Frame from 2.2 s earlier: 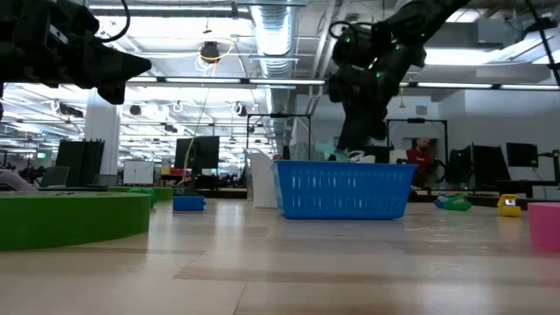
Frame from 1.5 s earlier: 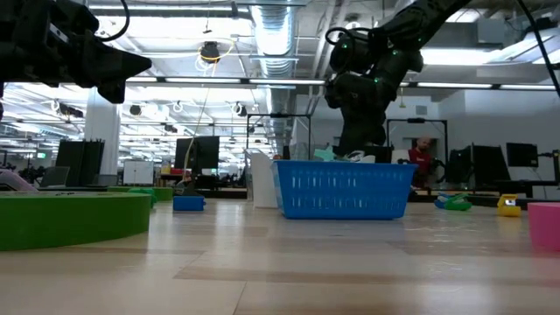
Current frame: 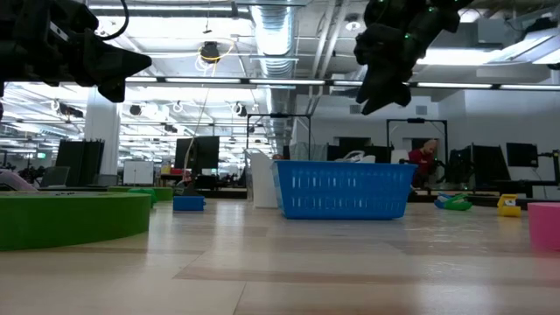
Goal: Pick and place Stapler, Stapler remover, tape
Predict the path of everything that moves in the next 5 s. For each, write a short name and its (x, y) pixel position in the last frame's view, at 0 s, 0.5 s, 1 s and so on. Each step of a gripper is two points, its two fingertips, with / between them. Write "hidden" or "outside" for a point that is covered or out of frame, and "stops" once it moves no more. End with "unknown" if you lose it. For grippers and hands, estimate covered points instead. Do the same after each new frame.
small blue stapler: (444, 201) (444, 201) (444, 201) (444, 201) (444, 201) (444, 201) (431, 186) (415, 167) (398, 148) (362, 123) (352, 114)
robot's right gripper: (359, 102)/(364, 113) (393, 115)/(397, 123) (436, 154)/(441, 158) (439, 184)/(448, 183) (438, 202)/(447, 200) (441, 204)/(445, 203) (438, 200)/(441, 199) (426, 175)/(429, 175) (397, 149)/(400, 150) (354, 117)/(356, 119) (348, 111)/(350, 113)

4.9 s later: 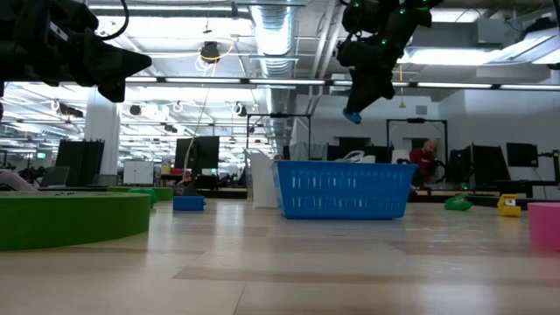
small blue stapler: (353, 116) (347, 108) (334, 97) (320, 86) (345, 86) (354, 113) (354, 144) (352, 148) (351, 147) (359, 170) (371, 206)
robot's right gripper: (348, 112)/(350, 114) (343, 104)/(344, 107) (328, 84)/(329, 88) (315, 78)/(314, 83) (344, 78)/(341, 83) (353, 101)/(350, 105) (354, 144)/(351, 147) (349, 141)/(346, 143) (349, 140)/(346, 143) (351, 139)/(344, 145) (375, 113)/(362, 128)

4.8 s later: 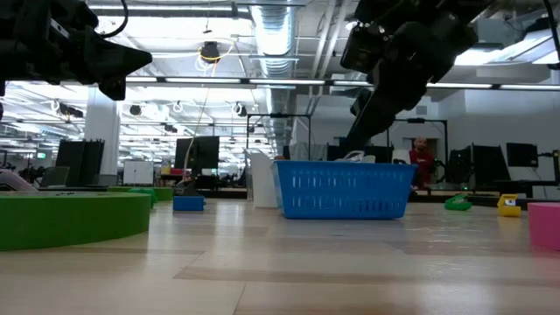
small green stapler: (458, 203) (458, 203) (458, 203) (458, 203) (458, 203) (458, 203) (454, 197) (443, 171) (407, 128) (359, 90) (332, 109)
robot's right gripper: (359, 131)/(349, 144) (417, 101)/(400, 120) (462, 146)/(450, 158) (430, 166)/(442, 169) (452, 195)/(463, 192) (457, 206)/(464, 203) (458, 204)/(461, 203) (445, 172)/(447, 172) (417, 133)/(418, 136) (354, 73)/(354, 79) (336, 110)/(336, 115)

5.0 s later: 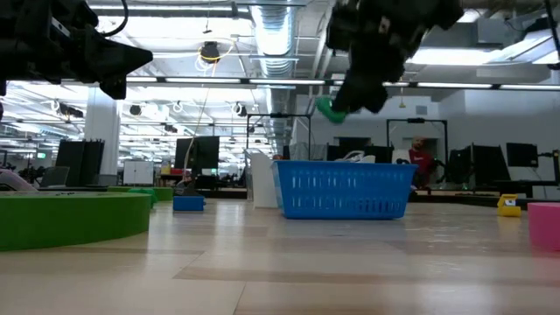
small green stapler: (332, 109) (343, 175) (326, 201) (323, 206) stops
robot's right gripper: (336, 110)/(336, 115) (348, 172)/(347, 175) (329, 157)/(328, 165) (350, 106)/(348, 124) (436, 127)/(428, 140) (519, 153)/(502, 160) (547, 183)/(527, 184) (525, 189)/(508, 187) (507, 197)/(493, 192) (501, 204)/(489, 200) (508, 203)/(497, 200)

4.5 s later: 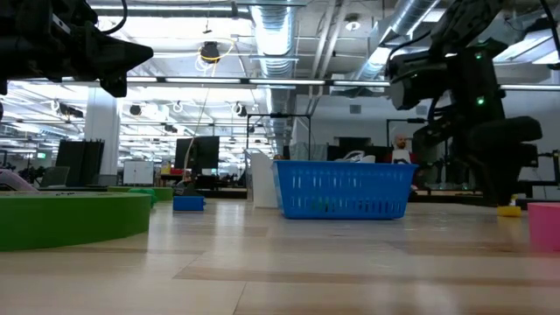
small yellow stapler: (508, 207) (508, 207) (508, 207) (508, 207) (511, 207) (512, 207) (510, 207) (509, 207) (483, 181) (443, 136) (407, 113)
robot's right gripper: (501, 204)/(489, 200) (508, 203)/(497, 200) (508, 203)/(496, 200) (511, 202)/(500, 201) (526, 215)/(513, 212) (519, 216)/(508, 213) (512, 216)/(507, 213) (512, 216)/(506, 213) (491, 194)/(487, 195) (441, 132)/(441, 140) (410, 96)/(411, 108)

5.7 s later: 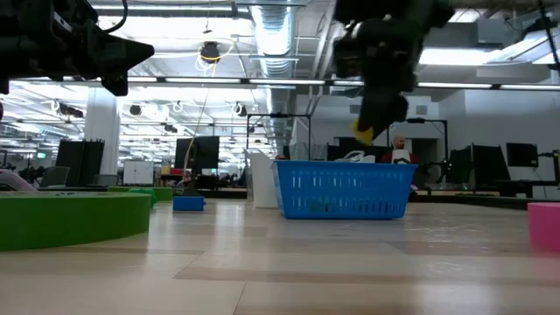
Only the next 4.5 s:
small yellow stapler: (363, 132) (350, 165) (336, 197) (333, 204) stops
robot's right gripper: (363, 130)/(365, 141) (341, 130)/(345, 146) (357, 99)/(359, 122) (456, 124)/(446, 144) outside outside outside outside outside (483, 153)/(481, 156)

